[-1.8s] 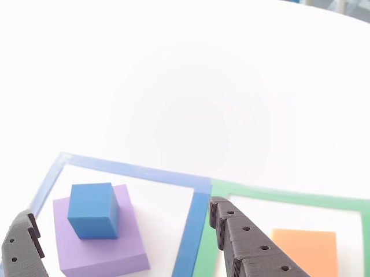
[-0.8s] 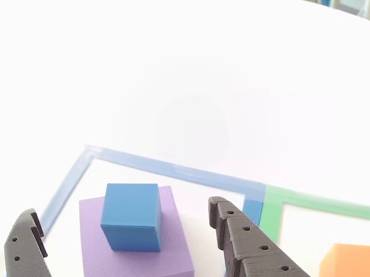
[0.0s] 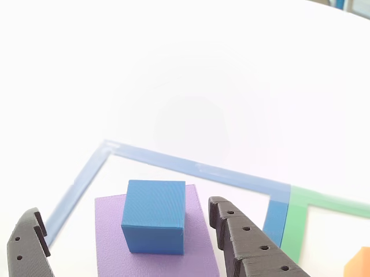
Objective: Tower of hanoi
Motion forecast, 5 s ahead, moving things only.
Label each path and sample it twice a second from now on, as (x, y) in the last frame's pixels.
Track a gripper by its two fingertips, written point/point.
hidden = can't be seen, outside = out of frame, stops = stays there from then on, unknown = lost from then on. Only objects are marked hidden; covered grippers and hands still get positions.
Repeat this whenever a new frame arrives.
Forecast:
small blue cube: (154, 217) (160, 223) (172, 220) (180, 218) stops
orange block: (365, 274) (367, 274) (368, 274) (368, 275) (347, 276) (277, 246) (170, 175) (120, 146) (71, 192) (11, 263) (1, 273)
black gripper: (36, 208)/(212, 198) (76, 202)/(212, 198) (127, 198)/(212, 198) (147, 198)/(212, 198) stops

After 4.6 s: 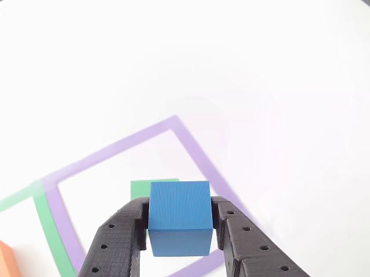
small blue cube: (180, 218) (180, 218) (180, 218) (180, 218) (180, 218) (175, 224) (188, 251) (245, 229) (291, 143) (320, 147) (335, 158)
orange block: (2, 272) (1, 273) hidden hidden hidden hidden hidden (93, 253) (167, 154) (195, 146) (171, 174)
black gripper: (147, 198)/(212, 198) (147, 198)/(212, 198) (147, 198)/(212, 198) (147, 198)/(212, 198) (147, 198)/(212, 198) (115, 198)/(212, 198) (109, 199)/(212, 198) (165, 199)/(212, 198) (183, 201)/(212, 198) (171, 202)/(212, 198) (111, 208)/(212, 198)

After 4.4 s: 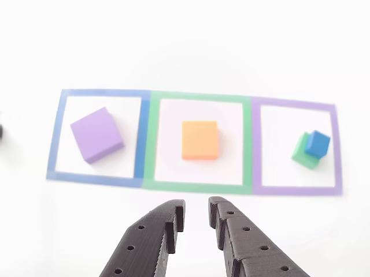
small blue cube: (317, 145) (332, 156) (346, 168) (361, 179) hidden hidden hidden hidden hidden hidden hidden
orange block: (200, 140) (176, 168) (152, 197) (128, 225) (120, 226) (112, 226) (112, 224) (123, 219) (146, 203) (157, 200) (157, 200)
black gripper: (183, 201)/(212, 198) (123, 206)/(212, 198) (64, 212)/(212, 198) (4, 218)/(212, 198) (10, 216)/(212, 198) (16, 214)/(212, 198) (24, 211)/(212, 198) (38, 208)/(212, 198) (57, 204)/(212, 198) (99, 199)/(212, 198) (99, 199)/(212, 198)

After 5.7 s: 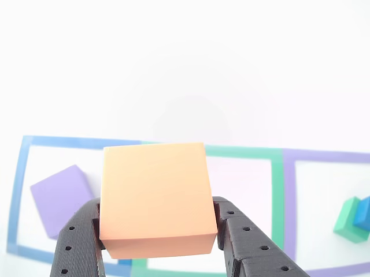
small blue cube: (369, 214) (369, 228) hidden hidden hidden hidden hidden hidden hidden hidden (367, 200)
orange block: (157, 200) (157, 200) (157, 200) (157, 200) (157, 200) (157, 200) (157, 200) (156, 200) (138, 199) (136, 233) (91, 182)
black gripper: (99, 199)/(212, 198) (99, 199)/(212, 198) (99, 199)/(212, 198) (99, 199)/(212, 198) (99, 199)/(212, 198) (99, 199)/(212, 198) (99, 199)/(212, 198) (98, 199)/(212, 198) (71, 201)/(212, 198) (90, 203)/(212, 198) (165, 201)/(212, 198)

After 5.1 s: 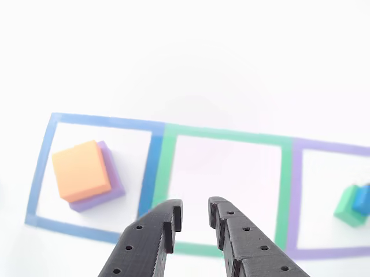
small blue cube: (367, 200) (264, 149) (176, 118) (140, 170) (127, 206) (137, 216) (142, 221) (161, 224) (175, 223) (181, 223) (181, 223)
orange block: (82, 171) (36, 190) (0, 205) hidden hidden hidden hidden hidden hidden hidden hidden
black gripper: (180, 200)/(212, 198) (180, 201)/(212, 198) (166, 201)/(212, 198) (94, 204)/(212, 198) (50, 205)/(212, 198) (49, 206)/(212, 198) (62, 204)/(212, 198) (91, 199)/(212, 198) (141, 198)/(212, 198) (148, 198)/(212, 198) (148, 198)/(212, 198)

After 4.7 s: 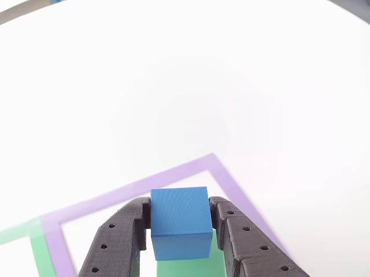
small blue cube: (181, 223) (181, 223) (181, 223) (181, 223) (181, 223) (181, 223) (181, 223) (181, 223) (171, 226) (154, 260) (102, 183)
orange block: hidden hidden (36, 159) (21, 177) (6, 195) hidden hidden hidden hidden hidden hidden
black gripper: (148, 198)/(212, 198) (148, 198)/(212, 198) (148, 198)/(212, 198) (148, 198)/(212, 198) (148, 198)/(212, 198) (148, 198)/(212, 198) (148, 198)/(212, 198) (148, 198)/(212, 198) (111, 198)/(212, 198) (144, 199)/(212, 198) (183, 201)/(212, 198)

